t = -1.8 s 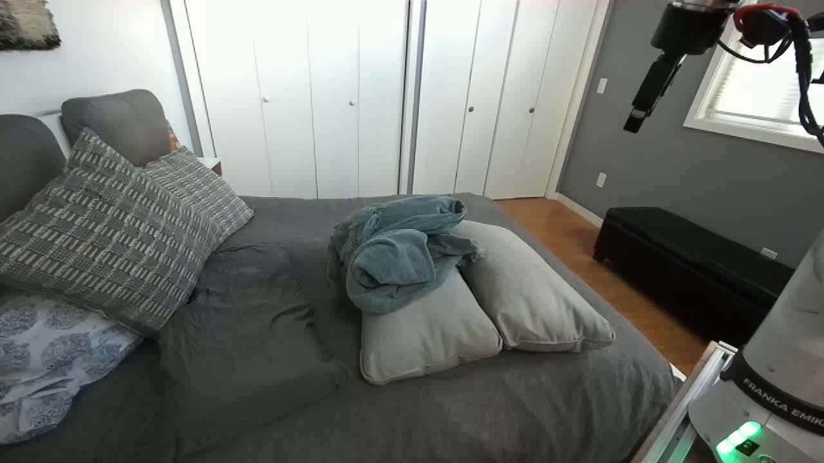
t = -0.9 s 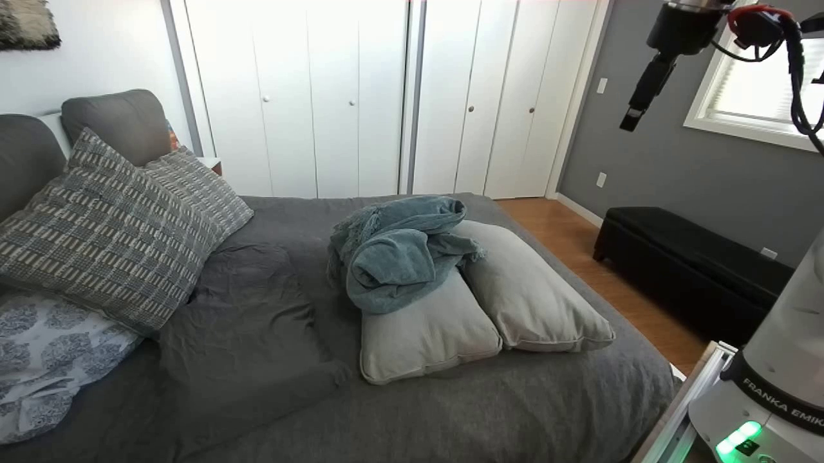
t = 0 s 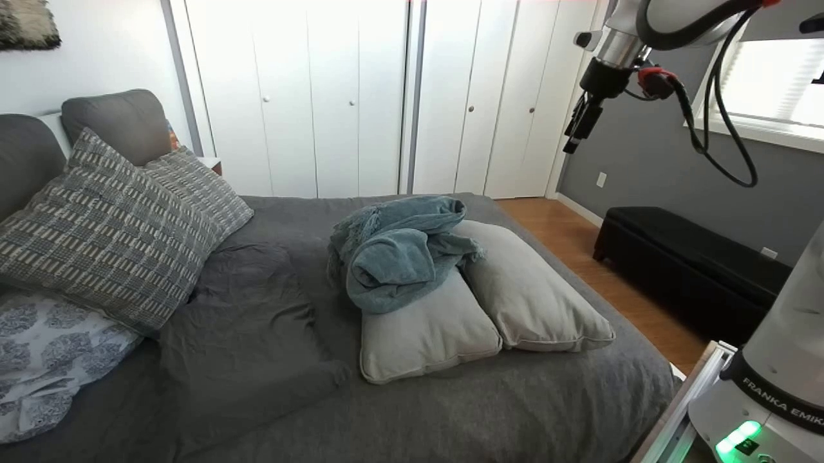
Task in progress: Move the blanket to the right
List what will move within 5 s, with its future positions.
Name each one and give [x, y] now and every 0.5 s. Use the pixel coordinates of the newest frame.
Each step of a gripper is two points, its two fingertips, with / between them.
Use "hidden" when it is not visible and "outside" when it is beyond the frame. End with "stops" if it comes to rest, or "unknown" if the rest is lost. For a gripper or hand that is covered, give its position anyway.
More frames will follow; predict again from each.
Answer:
gripper: [568, 136]/[567, 152] [539, 168]/[536, 183] [515, 191]/[516, 207] [511, 196]/[512, 211] [512, 200]/[513, 215] [506, 218]/[508, 232] [487, 228]/[491, 242] [473, 240]/[479, 254] [470, 245]/[473, 254] [470, 245]/[470, 246] [473, 215]/[473, 216]

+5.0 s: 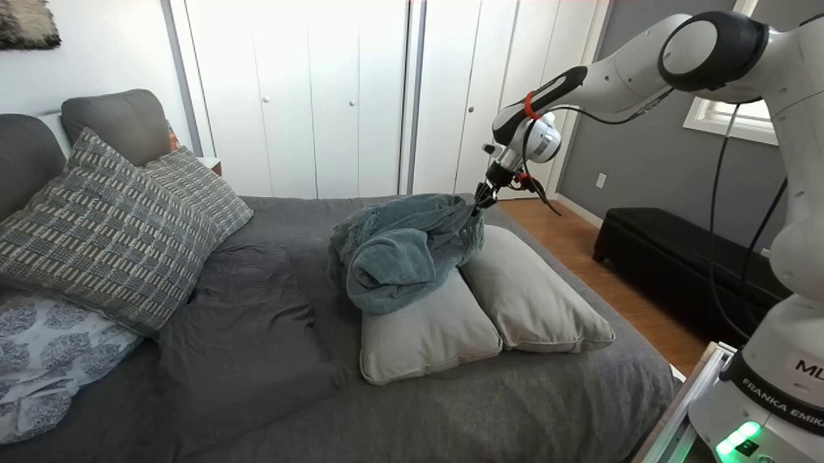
teal fringed blanket: [400, 246] [407, 233] [426, 224] [474, 230] [487, 233] [497, 236] [525, 242] [544, 251] [518, 268] stops
gripper: [473, 215]/[473, 216] [483, 162]/[483, 163] [515, 126]/[515, 126] [578, 132]/[578, 133] [605, 150]/[605, 150] [608, 157]/[608, 158] [662, 170]/[661, 170] [681, 178]/[679, 179] [649, 175]/[639, 184] [604, 187]/[590, 196] [578, 169]/[565, 176]

